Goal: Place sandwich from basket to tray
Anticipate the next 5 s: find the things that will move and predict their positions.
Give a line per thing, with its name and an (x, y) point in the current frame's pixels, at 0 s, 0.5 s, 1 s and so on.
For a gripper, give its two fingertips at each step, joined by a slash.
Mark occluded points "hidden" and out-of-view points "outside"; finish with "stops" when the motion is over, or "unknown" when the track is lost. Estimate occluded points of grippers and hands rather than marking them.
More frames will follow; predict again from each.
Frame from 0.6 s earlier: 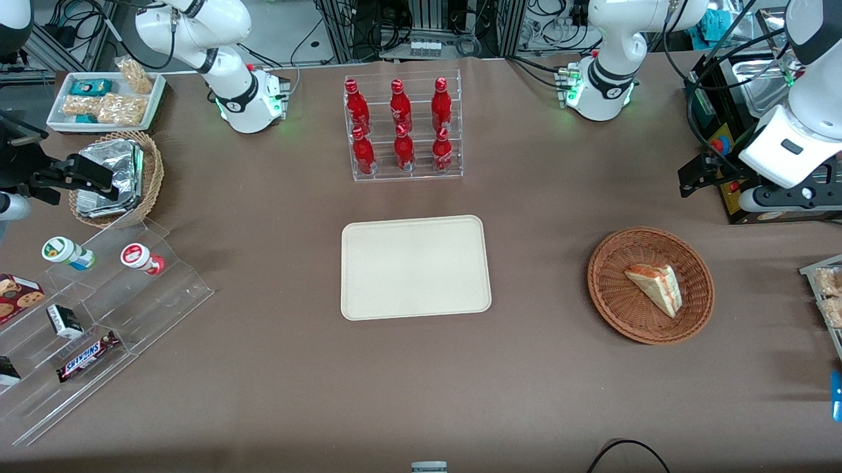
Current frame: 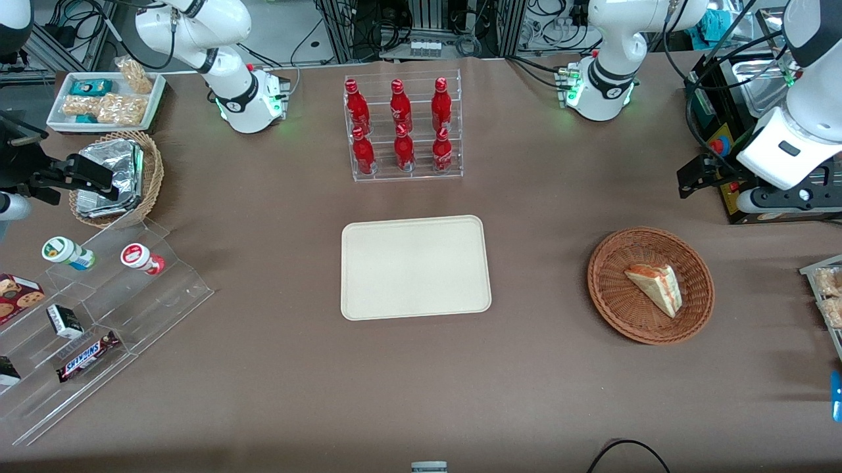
triangular sandwich: (658, 286) (658, 286) (658, 286) (658, 286) (658, 286) (658, 286) (656, 282) (644, 275) (550, 275) (459, 269) (426, 267)
gripper: (683, 194)/(738, 193) (680, 194)/(733, 193) (663, 220)/(711, 219) (651, 257)/(691, 254) (660, 274)/(693, 262) (656, 289)/(677, 264) (650, 285)/(660, 272) (644, 265)/(651, 262) (549, 254)/(555, 253) (455, 249)/(461, 248) (412, 246)/(417, 244)

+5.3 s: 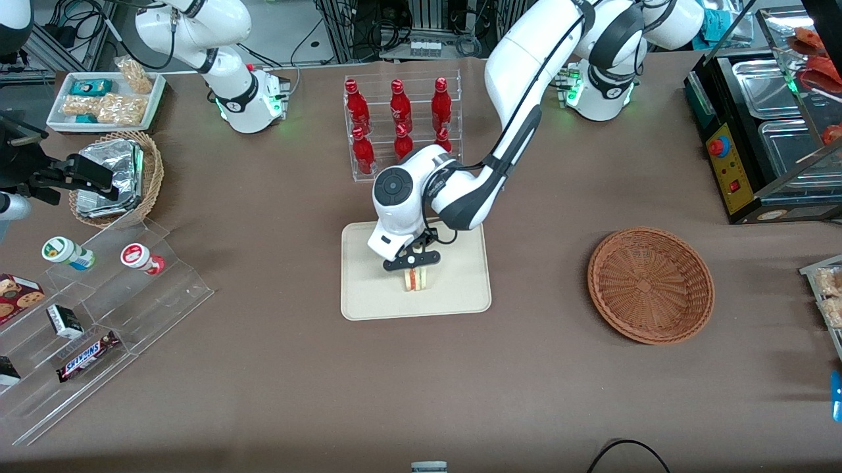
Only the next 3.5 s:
gripper: (411, 251)/(416, 249) (405, 254)/(419, 251) (404, 238)/(442, 228) (477, 245)/(517, 233) (551, 235)/(594, 229) (610, 213)/(657, 214) (670, 195)/(723, 199) (708, 196)/(763, 197)

